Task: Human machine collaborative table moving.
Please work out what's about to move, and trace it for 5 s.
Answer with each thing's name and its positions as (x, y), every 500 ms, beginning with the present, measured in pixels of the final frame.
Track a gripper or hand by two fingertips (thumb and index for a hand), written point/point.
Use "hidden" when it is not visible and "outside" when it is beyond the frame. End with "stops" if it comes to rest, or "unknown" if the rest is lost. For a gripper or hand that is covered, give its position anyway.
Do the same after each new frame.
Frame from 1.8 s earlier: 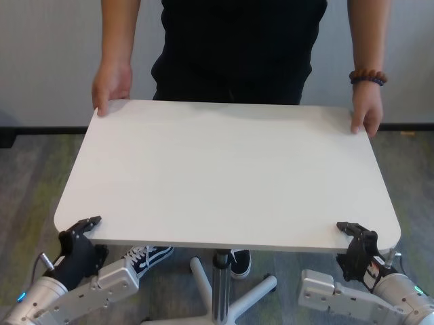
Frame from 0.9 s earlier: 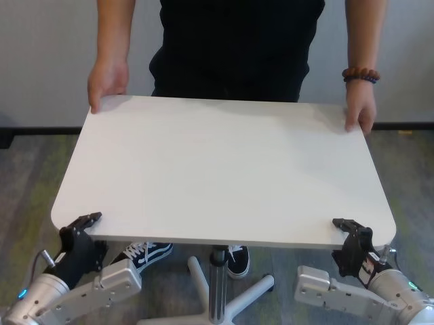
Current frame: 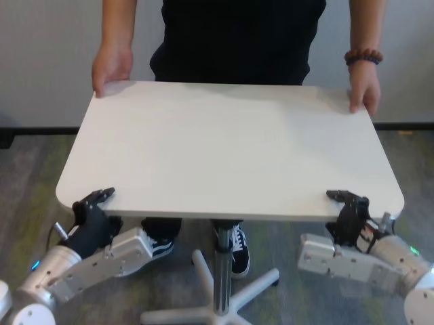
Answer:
white table with wheeled base: (229, 163) (238, 152) (241, 145) (243, 139) (245, 133) (243, 135) (244, 138) (244, 138) (241, 140) (239, 142) (237, 145)
left gripper: (113, 190)/(115, 202) (127, 172)/(128, 184) (135, 162)/(136, 174) (142, 154)/(143, 165) (149, 145)/(150, 157) (150, 147)/(151, 159) (151, 150)/(152, 162) (150, 150)/(151, 161) (147, 151)/(149, 162) (146, 156)/(147, 167) (146, 160)/(148, 171)
right gripper: (328, 193)/(327, 205) (330, 182)/(329, 193) (332, 173)/(330, 185) (333, 166)/(332, 178) (334, 159)/(333, 170) (332, 158)/(331, 170) (332, 158)/(331, 169) (333, 155)/(332, 167) (328, 157)/(327, 169) (325, 158)/(323, 169) (323, 159)/(322, 171)
hand on the left: (99, 96)/(96, 93) (110, 81)/(104, 78) (116, 74)/(108, 73) (121, 70)/(111, 69) (126, 65)/(114, 66) (127, 70)/(114, 71) (128, 75)/(115, 77) (130, 78)/(115, 81) (127, 79)/(113, 81) (125, 83)/(112, 85) (124, 89)/(111, 91)
hand on the right: (353, 112)/(371, 114) (362, 103)/(378, 105) (369, 96)/(380, 97) (374, 91)/(382, 89) (379, 85)/(384, 81) (375, 87)/(379, 84) (372, 89)/(376, 86) (370, 89)/(374, 86) (366, 91)/(370, 89) (364, 92)/(368, 90) (362, 93)/(366, 91)

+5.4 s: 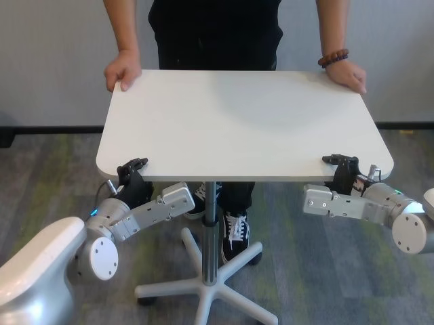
left gripper: (146, 160)/(148, 171) (146, 158)/(149, 172) (146, 156)/(151, 174) (143, 150)/(157, 180) (142, 149)/(159, 183) (120, 167)/(137, 204) (87, 183)/(116, 218) (55, 197)/(98, 228) (42, 207)/(92, 237) (41, 212)/(90, 244) (40, 216)/(90, 249)
right gripper: (323, 159)/(322, 171) (323, 159)/(322, 171) (323, 159)/(322, 171) (325, 153)/(318, 181) (326, 149)/(317, 186) (321, 164)/(312, 203) (323, 169)/(302, 210) (330, 174)/(293, 213) (329, 184)/(284, 222) (317, 186)/(273, 225) (308, 187)/(265, 228)
hand on the left: (124, 90)/(111, 92) (125, 91)/(112, 93) (125, 91)/(112, 93) (126, 93)/(113, 95) (124, 94)/(111, 96) (125, 94)/(111, 97) (124, 95)/(111, 99) (124, 97)/(111, 101) stops
hand on the right: (362, 93)/(366, 91) (362, 93)/(367, 92) (363, 93)/(367, 92) (362, 94)/(366, 93) (359, 95)/(363, 94) (352, 99)/(359, 95) (350, 99)/(358, 93) stops

